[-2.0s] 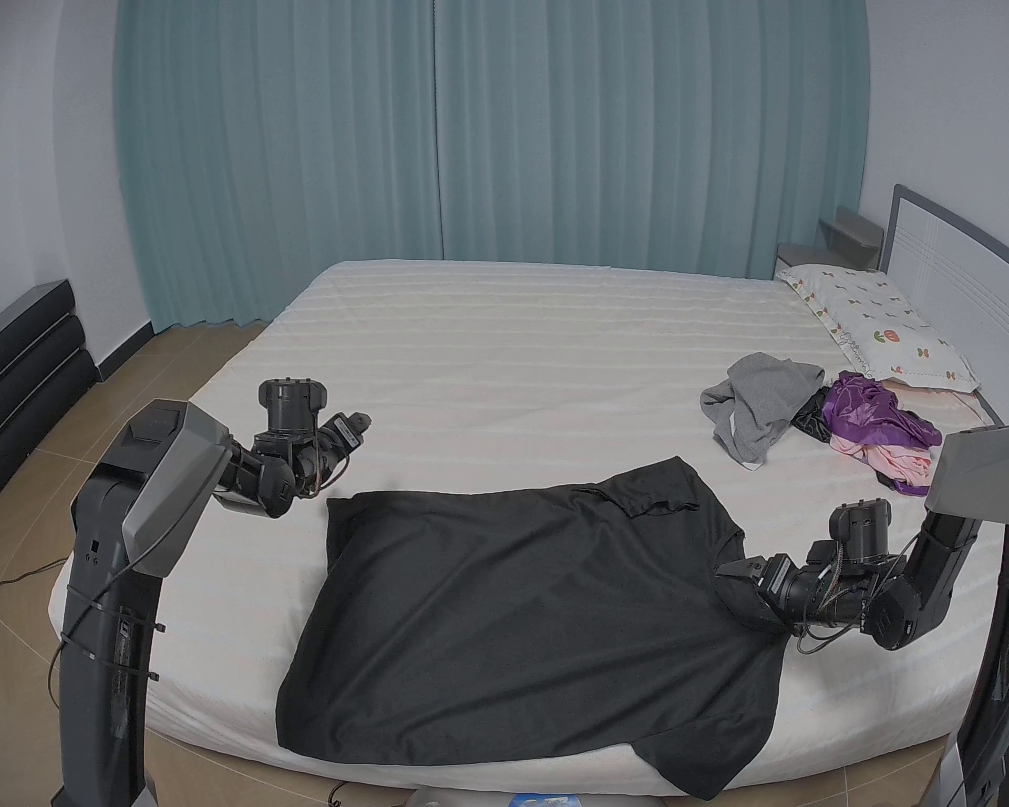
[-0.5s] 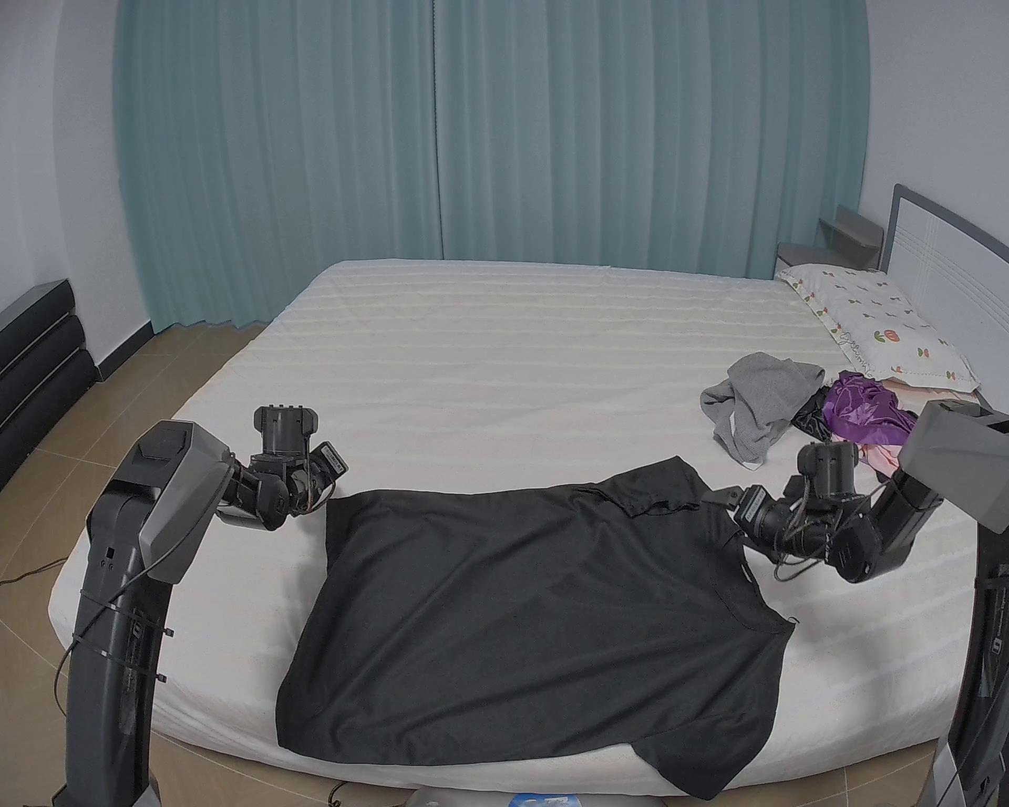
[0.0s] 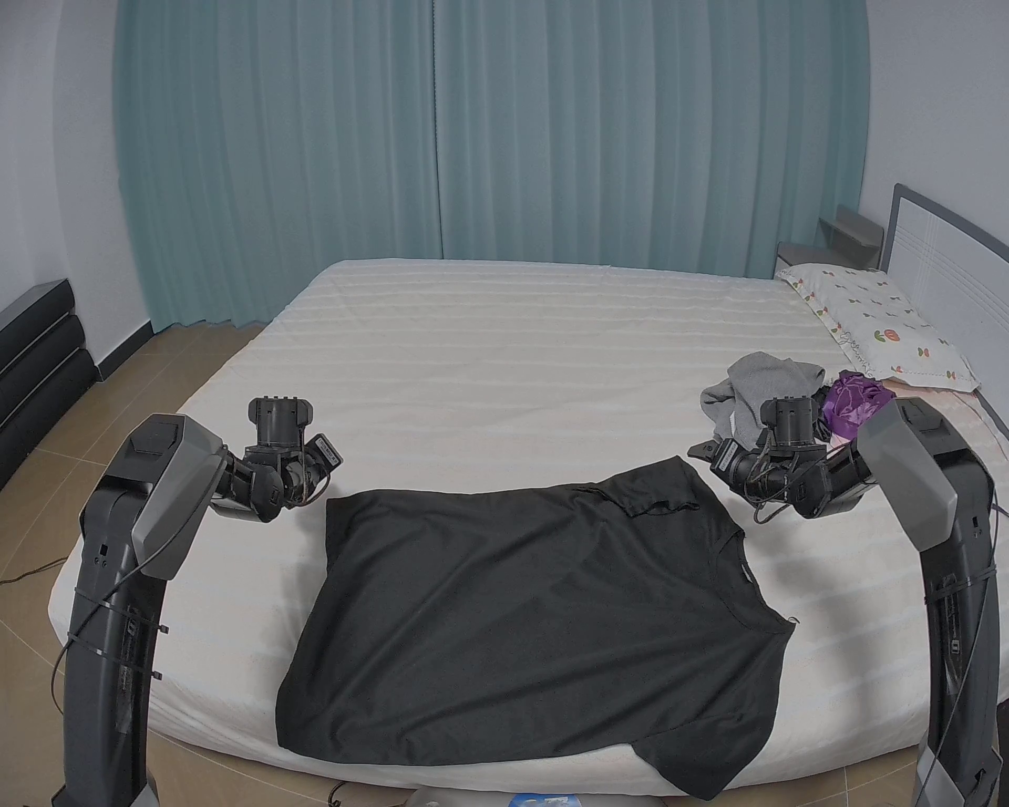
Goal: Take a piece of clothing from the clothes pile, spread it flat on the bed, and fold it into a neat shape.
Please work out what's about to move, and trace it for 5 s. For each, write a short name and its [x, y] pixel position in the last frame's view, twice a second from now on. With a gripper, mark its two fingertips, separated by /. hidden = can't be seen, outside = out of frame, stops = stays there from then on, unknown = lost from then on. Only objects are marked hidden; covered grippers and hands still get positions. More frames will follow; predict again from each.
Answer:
black T-shirt: [544, 626] [544, 626] [544, 626] [543, 624] [541, 618] [541, 593] [542, 593] [544, 602] [544, 602] [544, 602] [543, 581]
robot's left gripper: [318, 466]/[320, 464] [317, 481]/[319, 479] [304, 514]/[345, 475] [333, 508]/[357, 488] [335, 467]/[338, 465] [329, 423]/[331, 420] [336, 437]/[338, 435] [317, 469]/[359, 433] [297, 501]/[341, 460] [287, 588]/[333, 541] [292, 662]/[341, 618]
robot's right gripper: [692, 455]/[732, 488] [707, 492]/[711, 495] [714, 488]/[716, 490] [715, 492]/[717, 494] [727, 467]/[729, 469] [730, 434]/[732, 436] [727, 439]/[729, 441] [708, 441]/[745, 472] [728, 472]/[765, 508] [753, 548]/[789, 585] [764, 598]/[794, 638]

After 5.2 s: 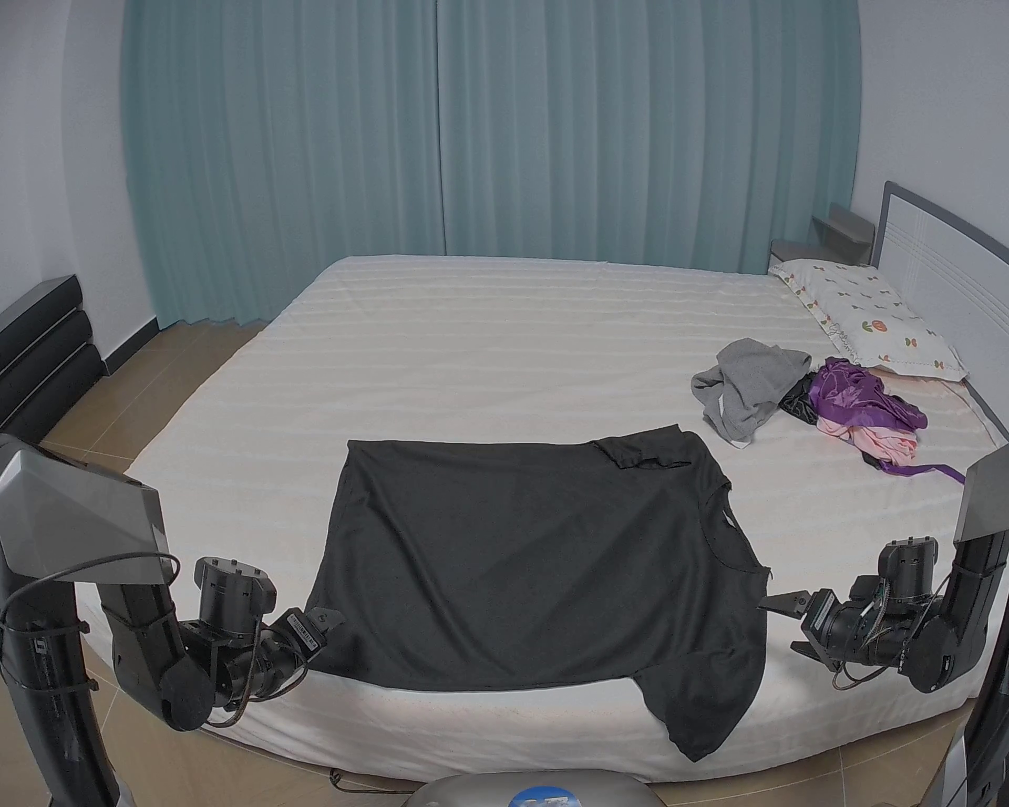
robot's left gripper: [289, 662]/[338, 619] [284, 665]/[335, 627] [298, 656]/[301, 654] [293, 659]/[296, 657] [284, 657]/[335, 620] [298, 648]/[301, 646] [287, 657]/[290, 655] [286, 656]/[289, 654] [288, 654]/[291, 652] stops
robot's right gripper: [763, 604]/[794, 644] [761, 609]/[792, 648] [762, 606]/[793, 642] [758, 624]/[791, 659] [753, 628]/[787, 662] [751, 629]/[785, 663] [744, 626]/[778, 658] [731, 613]/[768, 640] [751, 618]/[754, 619] [753, 573]/[755, 575] [736, 557]/[775, 582]

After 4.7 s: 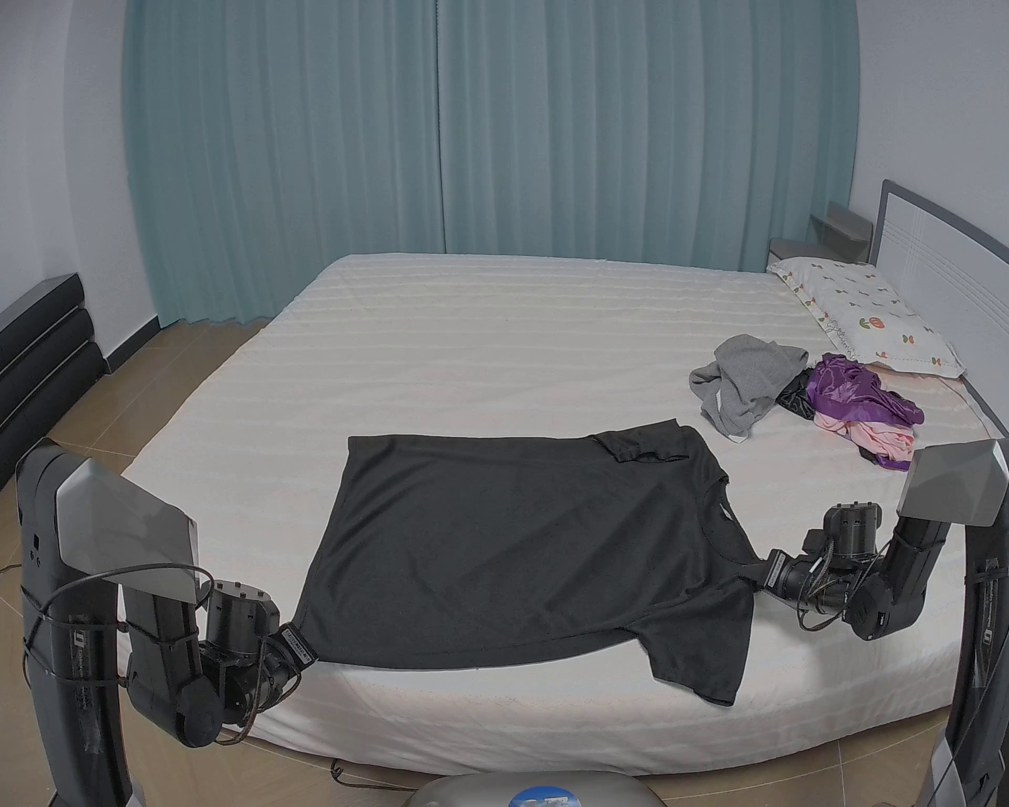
black T-shirt: [534, 550] [534, 550] [534, 550] [534, 550] [534, 550] [536, 553] [538, 558] [538, 565] [539, 573] [539, 583] [540, 593]
robot's left gripper: [291, 648]/[294, 646] [291, 648]/[294, 646] [291, 647]/[294, 645] [289, 645]/[292, 643] [289, 645]/[292, 643] [289, 647]/[292, 644] [281, 646]/[284, 644] [275, 658]/[279, 656] [272, 665]/[276, 663] [269, 683]/[272, 682] [265, 704]/[269, 704]
robot's right gripper: [744, 571]/[755, 577] [738, 581]/[777, 604] [728, 631]/[769, 641] [711, 637]/[753, 645] [707, 636]/[749, 644] [735, 641]/[737, 641] [759, 654]/[761, 655] [765, 677]/[767, 677] [774, 700]/[776, 700] [781, 712]/[783, 712] [790, 720]/[792, 719]

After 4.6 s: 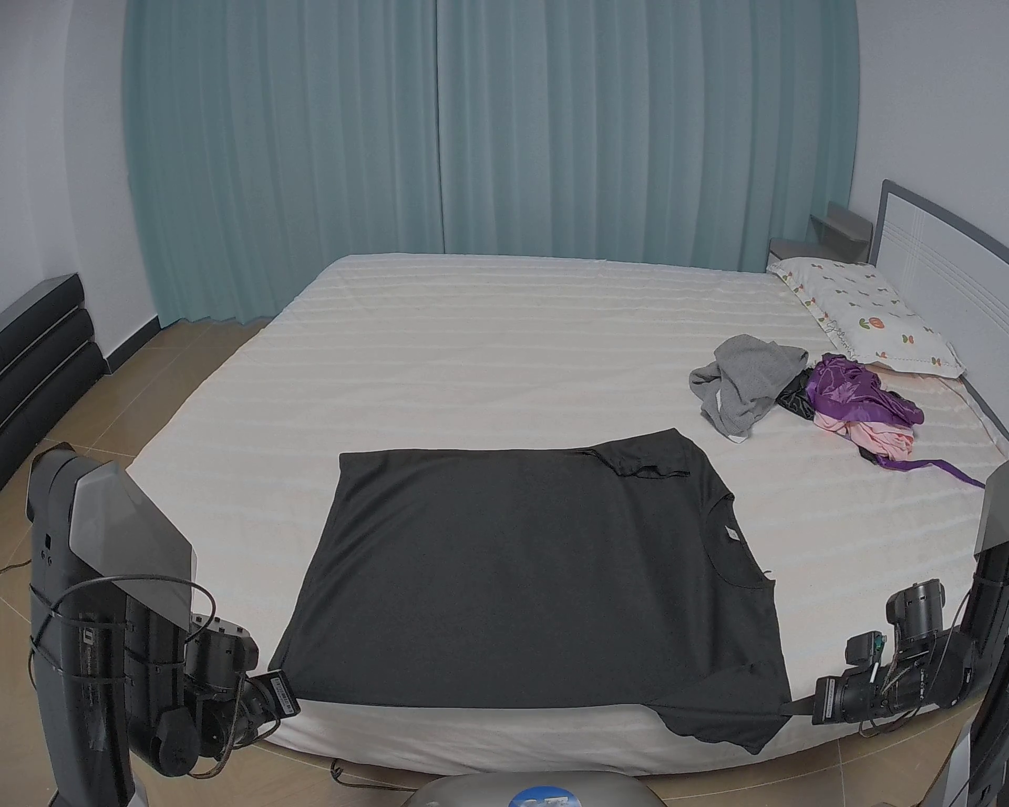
black T-shirt: [539, 585] [540, 596] [540, 607] [541, 608] [540, 595] [540, 583] [539, 575] stops
robot's left gripper: [269, 687]/[273, 687] [263, 706]/[267, 705] [258, 712]/[263, 712] [249, 722]/[253, 723] [254, 677]/[259, 676] [250, 623]/[254, 622] [243, 636]/[247, 635] [244, 622]/[248, 621] [255, 597]/[259, 596] [267, 591]/[271, 590] [274, 587]/[278, 586]
robot's right gripper: [783, 711]/[785, 711] [790, 720]/[793, 720] [794, 729]/[797, 729] [802, 729]/[805, 729] [801, 699]/[803, 699] [799, 637]/[802, 637] [801, 633]/[803, 634] [804, 634]/[806, 634] [791, 600]/[793, 600] [772, 585]/[774, 586] [770, 575]/[773, 575]

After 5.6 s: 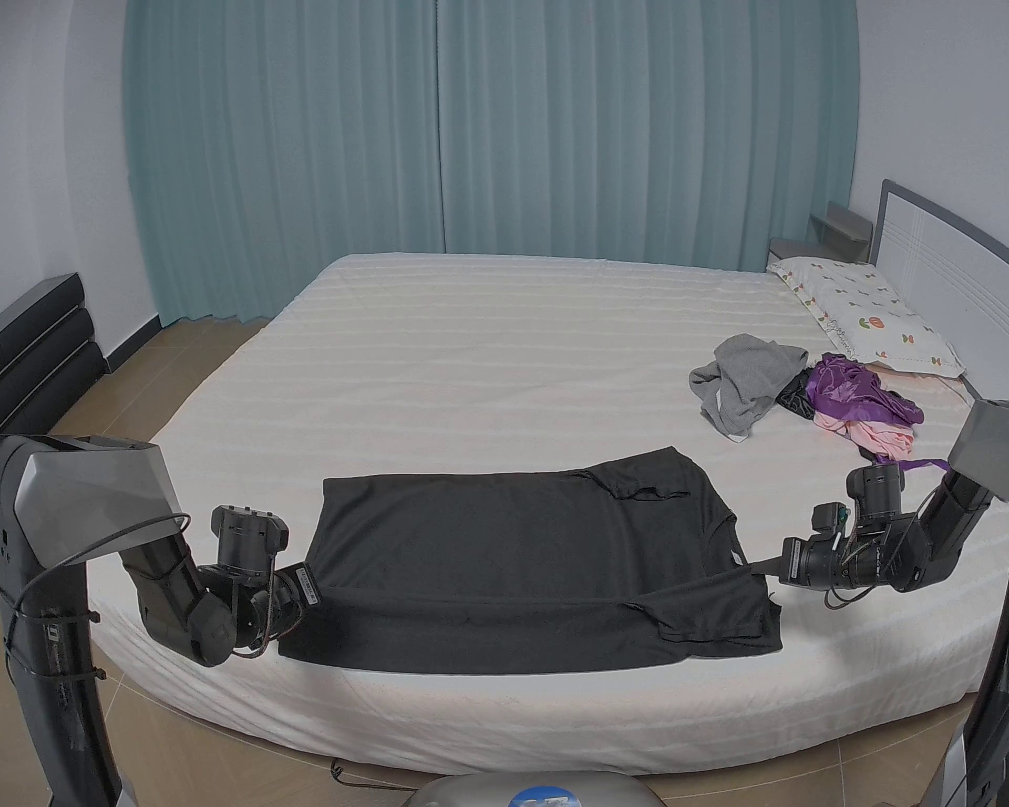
black T-shirt: [536, 572] [536, 572] [536, 572] [536, 591] [536, 604] stops
robot's left gripper: [289, 585]/[293, 584] [282, 596]/[334, 574] [271, 590]/[321, 551] [273, 590]/[316, 544] [284, 610]/[330, 569] [291, 611]/[330, 581] [294, 612]/[297, 610] [281, 606]/[284, 604] stops
robot's right gripper: [755, 570]/[757, 571] [723, 570]/[754, 581] [724, 563]/[762, 592] [732, 561]/[765, 597] [731, 565]/[764, 601] [731, 564]/[765, 599] [729, 564]/[765, 591] [719, 569]/[758, 590] [722, 585]/[760, 599] [721, 604]/[761, 613] [745, 612]/[747, 612]

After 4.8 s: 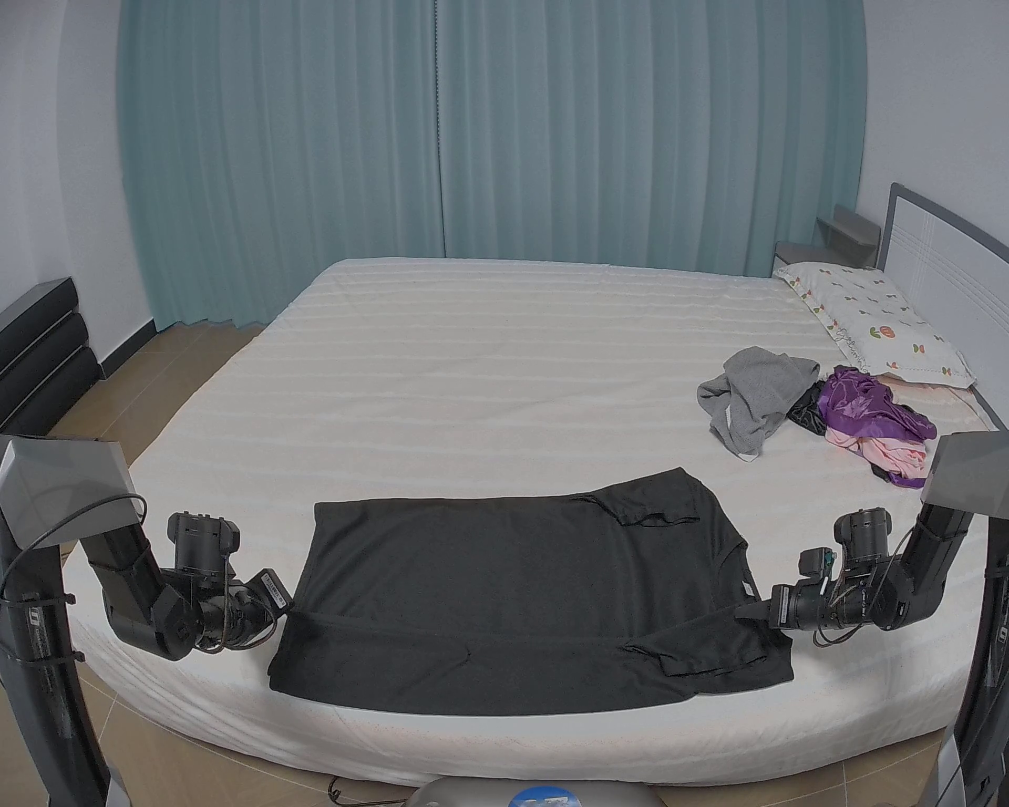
black T-shirt: [536, 604] [536, 604] [536, 604] [536, 604] [538, 616] [538, 622] [538, 628] [538, 630] [539, 627] stops
robot's left gripper: [283, 607]/[285, 605] [282, 606]/[285, 604] [282, 604]/[285, 602] [257, 614]/[304, 575] [253, 594]/[293, 547] [254, 595]/[293, 548] stops
robot's right gripper: [737, 613]/[749, 614] [754, 608]/[756, 608] [757, 608]/[762, 609] [740, 588]/[775, 609] [741, 582]/[775, 604] [729, 562]/[764, 595] [664, 513]/[706, 552] [627, 523]/[673, 560] [616, 465]/[660, 503] [617, 433]/[660, 462] [628, 451]/[671, 481]

